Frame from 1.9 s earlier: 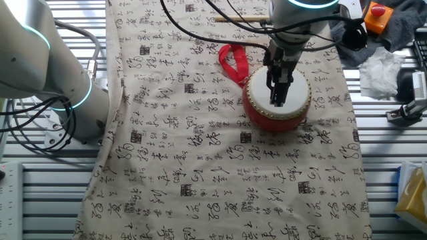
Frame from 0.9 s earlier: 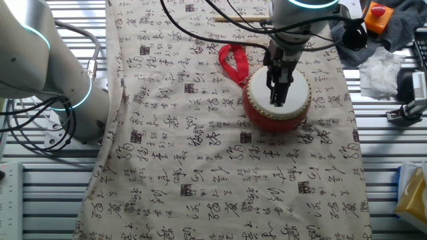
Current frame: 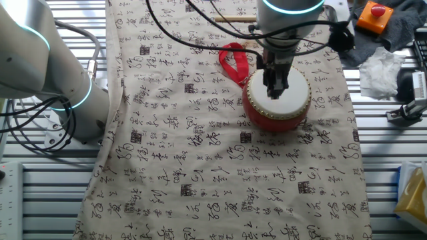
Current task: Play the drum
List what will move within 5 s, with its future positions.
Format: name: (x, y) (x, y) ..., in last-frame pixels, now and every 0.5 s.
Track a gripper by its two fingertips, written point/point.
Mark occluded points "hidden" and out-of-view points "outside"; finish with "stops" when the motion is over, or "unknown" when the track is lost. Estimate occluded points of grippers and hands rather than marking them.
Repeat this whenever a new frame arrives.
gripper: (269, 74)/(271, 97) (271, 84)/(271, 89) (271, 87)/(271, 87) (271, 87)/(271, 87) (271, 85)/(271, 87) (273, 73)/(274, 86) (284, 55)/(286, 81) (296, 45)/(297, 72) (306, 45)/(307, 65) (312, 44)/(312, 61) (310, 55)/(310, 56)

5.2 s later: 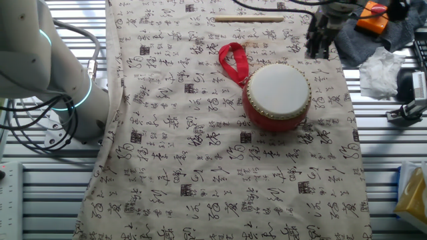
gripper: (307, 58)/(307, 58) (302, 56)/(302, 56) (302, 57)/(302, 57) (297, 60)/(297, 60) (298, 61)/(298, 61) (298, 61)/(298, 61) (297, 61)/(297, 61) (290, 54)/(290, 54) (278, 31)/(278, 31) (268, 16)/(268, 16) (267, 16)/(267, 16)

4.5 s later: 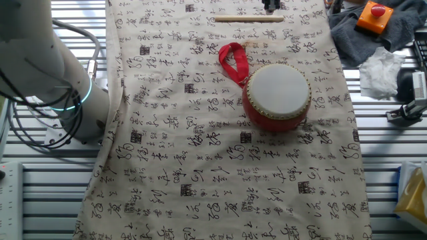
gripper: (268, 16)/(268, 16) (267, 16)/(267, 16) (268, 16)/(268, 16) (268, 16)/(268, 16) (268, 16)/(268, 16) (265, 15)/(265, 15) (256, 11)/(256, 11) (248, 10)/(248, 11) (245, 9)/(247, 15) (243, 9)/(246, 21) (243, 12)/(245, 21)

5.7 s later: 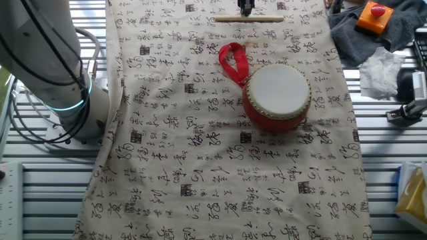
gripper: (244, 16)/(244, 20) (243, 18)/(243, 22) (242, 18)/(242, 23) (239, 18)/(240, 22) (239, 19)/(239, 21) (239, 18)/(240, 22) (239, 19)/(239, 23) (241, 17)/(241, 20) (241, 3)/(241, 6) outside/(248, 1) outside

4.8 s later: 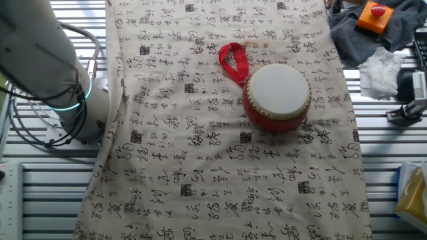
wooden drumstick: hidden hidden hidden hidden hidden hidden (253, 10) (239, 29) (240, 36) stops
gripper: outside outside outside outside outside outside/(250, 1) (241, 14)/(242, 17) (228, 31)/(229, 35) (231, 37)/(232, 41) stops

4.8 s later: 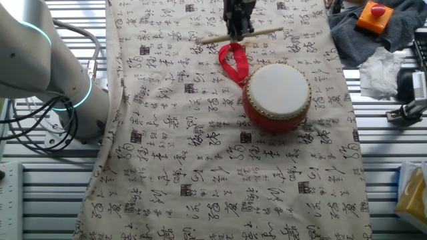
wooden drumstick: (242, 35) (242, 37) (241, 37) (239, 46) (240, 60) (241, 75) (251, 78) (259, 82) (261, 87) (257, 89) (255, 90)
gripper: (230, 37)/(232, 41) (231, 37)/(232, 40) (229, 37)/(230, 41) (223, 46)/(223, 50) (216, 66)/(217, 70) (227, 77)/(229, 81) (240, 78)/(242, 82) (249, 84)/(251, 89) (249, 89)/(251, 93) (245, 90)/(247, 95) (243, 88)/(244, 92)

